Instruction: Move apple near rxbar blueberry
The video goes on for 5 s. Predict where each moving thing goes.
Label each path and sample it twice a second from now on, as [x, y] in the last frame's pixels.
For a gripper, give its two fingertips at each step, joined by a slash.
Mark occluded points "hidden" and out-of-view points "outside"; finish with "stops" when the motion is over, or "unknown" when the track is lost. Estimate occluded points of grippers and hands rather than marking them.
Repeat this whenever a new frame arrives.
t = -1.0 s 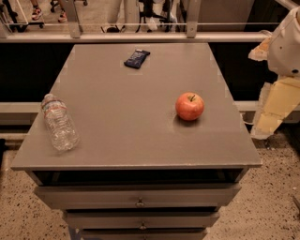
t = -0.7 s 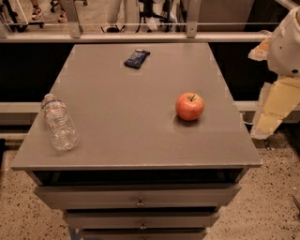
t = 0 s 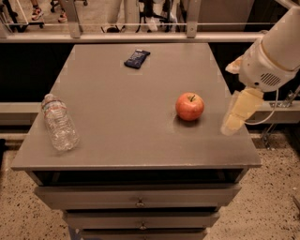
red apple: [190, 106] [190, 106] [190, 106] [189, 107] [187, 108] [190, 97] [192, 86] [188, 79] [177, 59] [163, 58] [153, 56]
robot gripper with yellow fingers: [226, 133]/[227, 69] [206, 132]/[212, 76] [188, 133]/[198, 80] [179, 131]/[188, 86] [173, 122]/[180, 95] [176, 110]/[182, 84] [178, 99]/[184, 73] [174, 92]/[181, 66] [166, 72]/[173, 46] [153, 69]/[160, 45] [143, 66]/[150, 44]

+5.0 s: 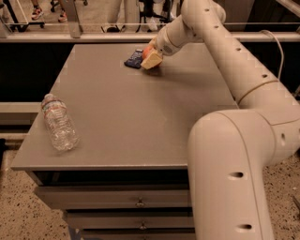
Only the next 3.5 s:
robot gripper with yellow fingers: [143, 66]/[150, 44] [142, 65]/[148, 43] [142, 67]/[149, 40] [142, 70]/[150, 36] [142, 73]/[150, 31] [146, 68]/[155, 26] [165, 60]/[180, 18] [178, 55]/[199, 13]

